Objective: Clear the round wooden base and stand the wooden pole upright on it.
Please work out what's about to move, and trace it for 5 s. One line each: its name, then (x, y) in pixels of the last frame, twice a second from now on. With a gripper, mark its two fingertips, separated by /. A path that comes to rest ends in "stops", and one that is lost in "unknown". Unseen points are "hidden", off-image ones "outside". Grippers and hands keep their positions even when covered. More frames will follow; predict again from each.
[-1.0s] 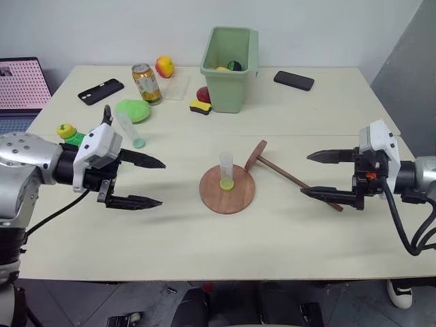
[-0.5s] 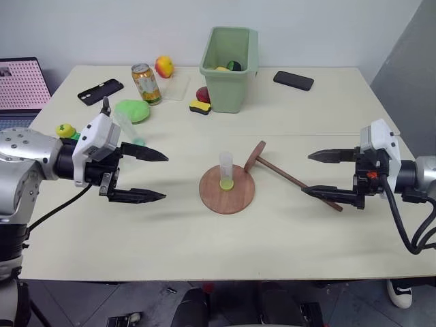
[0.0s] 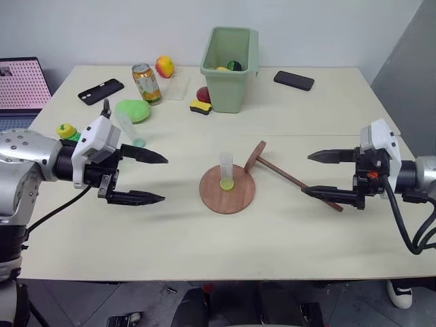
clear tube with yellow cap: (226, 171) (232, 171) (232, 171) (232, 171) (207, 152) (156, 118) (158, 128) (164, 131) (156, 131) (152, 133) (152, 133)
left gripper: (168, 161)/(165, 198) (203, 149)/(206, 183) (236, 148)/(240, 177) (241, 160)/(245, 175) (214, 143)/(220, 151) (155, 111)/(167, 112) (152, 123)/(174, 125) (146, 135)/(174, 140) (156, 145)/(170, 170) (191, 161)/(181, 199) (189, 170)/(179, 208)
right gripper: (307, 157)/(301, 189) (297, 150)/(293, 186) (289, 146)/(283, 183) (290, 142)/(283, 178) (287, 138)/(278, 174) (283, 134)/(273, 170) (282, 132)/(272, 168) (283, 131)/(272, 167) (289, 146)/(280, 174) (300, 176)/(292, 187) (297, 177)/(292, 183)

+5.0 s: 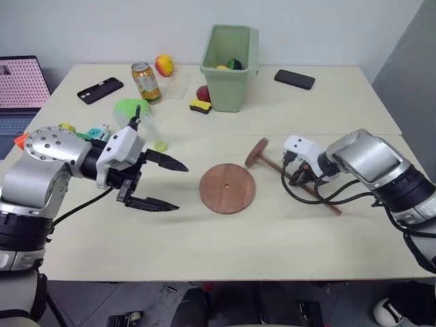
wooden pole with disc top: (283, 172) (264, 94) (232, 103) (211, 112) (209, 121) (211, 125) (217, 130) (220, 134) (218, 134) (218, 134) (217, 131)
left gripper: (189, 170)/(179, 208) (183, 158)/(181, 193) (184, 163)/(182, 197) (184, 166)/(182, 200) (184, 170)/(181, 204) (183, 171)/(180, 205) (182, 174)/(179, 207) (181, 176)/(178, 209) (181, 176)/(178, 209) (183, 179)/(179, 213) (184, 179)/(180, 214)
right gripper: (297, 177)/(292, 183) (267, 121)/(262, 126) (236, 131)/(231, 136) (217, 139)/(211, 146) (214, 146)/(208, 153) (216, 150)/(210, 156) (219, 154)/(213, 159) (220, 157)/(215, 162) (219, 157)/(213, 163) (218, 158)/(213, 163) (221, 168)/(210, 183)

